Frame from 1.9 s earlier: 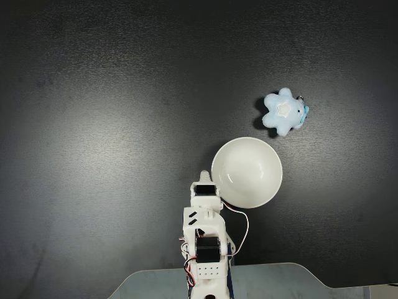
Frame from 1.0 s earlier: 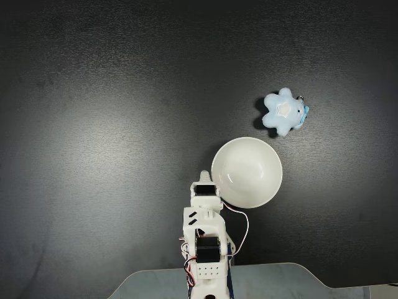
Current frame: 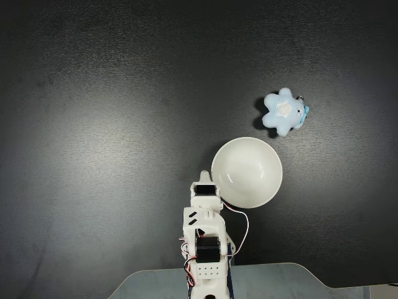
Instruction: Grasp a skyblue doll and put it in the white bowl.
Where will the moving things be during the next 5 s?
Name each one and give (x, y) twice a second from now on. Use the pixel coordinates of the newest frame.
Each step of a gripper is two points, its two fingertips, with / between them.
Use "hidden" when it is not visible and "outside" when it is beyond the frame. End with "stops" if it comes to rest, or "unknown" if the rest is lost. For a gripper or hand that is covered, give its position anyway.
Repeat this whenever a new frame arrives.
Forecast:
white robot gripper: (205, 171)/(205, 174) (204, 169)/(204, 172) (204, 167)/(204, 170) (243, 147)/(243, 149) (292, 127)/(291, 130) (302, 131)/(301, 134) (300, 126)/(300, 129) (299, 123)/(297, 130) (303, 105)/(299, 132) (295, 78)/(297, 133) (279, 82)/(288, 131)

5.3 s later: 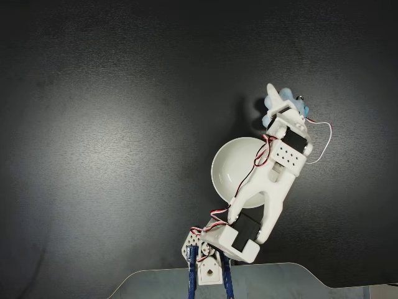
sky-blue plush doll: (285, 111) (284, 110) (284, 110) (284, 110) (284, 110) (287, 112) (303, 118) (317, 115) (291, 132) (257, 156) (250, 171)
white robot gripper: (269, 85)/(282, 130) (282, 93)/(295, 136) (276, 92)/(291, 132) (271, 91)/(288, 129) (271, 91)/(288, 129) (276, 95)/(291, 129) (293, 113)/(298, 126) (312, 107)/(313, 120) (286, 118)/(286, 132) (252, 141)/(253, 155) (245, 156)/(246, 170)

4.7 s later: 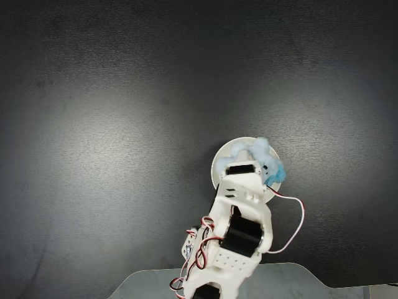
sky-blue plush doll: (250, 166) (250, 174) (250, 180) (250, 184) (248, 181) (242, 173) stops
white robot gripper: (244, 151)/(246, 164) (246, 159)/(246, 174) (247, 165)/(247, 181) (248, 170)/(247, 185) (248, 160)/(248, 187) (245, 148)/(245, 183) (235, 142)/(235, 165) (225, 136)/(225, 147) (216, 138)/(216, 141) (209, 151)/(209, 154) (206, 161)/(206, 163)

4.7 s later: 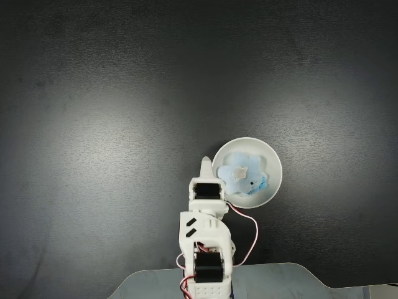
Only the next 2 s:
white robot gripper: (206, 157)/(206, 159) (206, 163)/(206, 166) (206, 168)/(206, 171) (209, 169)/(209, 172) (210, 169)/(210, 172)

